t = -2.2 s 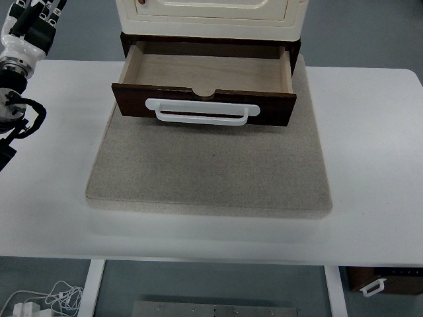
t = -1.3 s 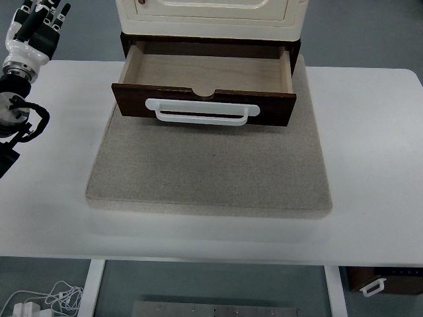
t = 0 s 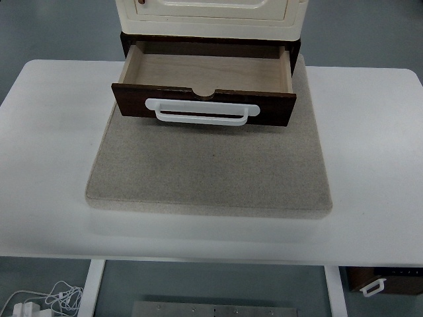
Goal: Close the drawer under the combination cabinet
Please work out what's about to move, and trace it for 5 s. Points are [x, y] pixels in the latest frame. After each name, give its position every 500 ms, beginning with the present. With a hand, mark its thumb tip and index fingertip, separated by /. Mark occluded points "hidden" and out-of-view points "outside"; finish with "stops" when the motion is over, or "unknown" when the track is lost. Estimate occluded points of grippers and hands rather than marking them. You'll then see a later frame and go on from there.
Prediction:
black and white robot hand: outside outside [69, 36]/[93, 0] [92, 75]/[130, 21] [118, 115]/[170, 43] [129, 109]/[181, 42] [159, 70]/[209, 16] [174, 79]/[228, 26] [173, 130]/[230, 78] [172, 173]/[228, 130] [176, 195]/[229, 159]

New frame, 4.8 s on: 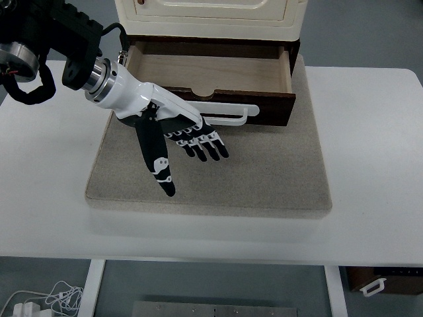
dark wooden drawer with white handle: [206, 87] [206, 87] [206, 86] [206, 86] [207, 83] [207, 82] [209, 79] [209, 74] [209, 73] [208, 71] [208, 68]
black and white robot hand: [172, 195]/[227, 157] [180, 196]/[231, 162] [183, 185]/[231, 152] [184, 177]/[229, 144] [182, 166]/[223, 136] [180, 158]/[218, 131] [185, 159]/[226, 126] [189, 162]/[230, 129] [189, 156]/[228, 124] [190, 151]/[227, 119] [189, 143]/[224, 111]

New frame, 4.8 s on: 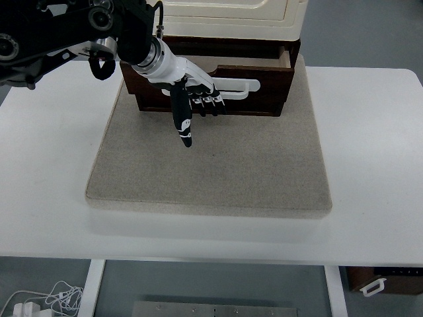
dark wooden drawer with white handle: [208, 69] [209, 65] [209, 64] [209, 62] [209, 61] [209, 59] stops
black and white robot hand: [188, 146]/[224, 114] [190, 140]/[223, 107] [188, 136]/[220, 102] [186, 130]/[216, 96] [183, 126]/[212, 92] [180, 120]/[209, 85] [177, 113]/[205, 79] [175, 109]/[204, 78] [179, 107]/[207, 74] [195, 96]/[224, 57] [241, 77]/[279, 30]

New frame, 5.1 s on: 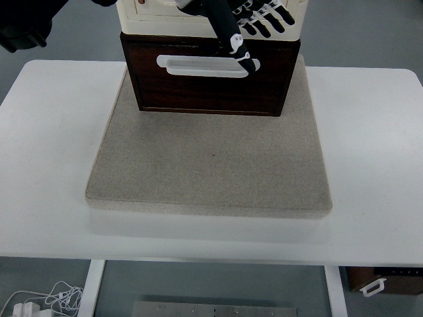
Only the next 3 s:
black and white robot hand: [253, 73]/[293, 24] outside outside outside outside outside [54, 0]/[45, 0]

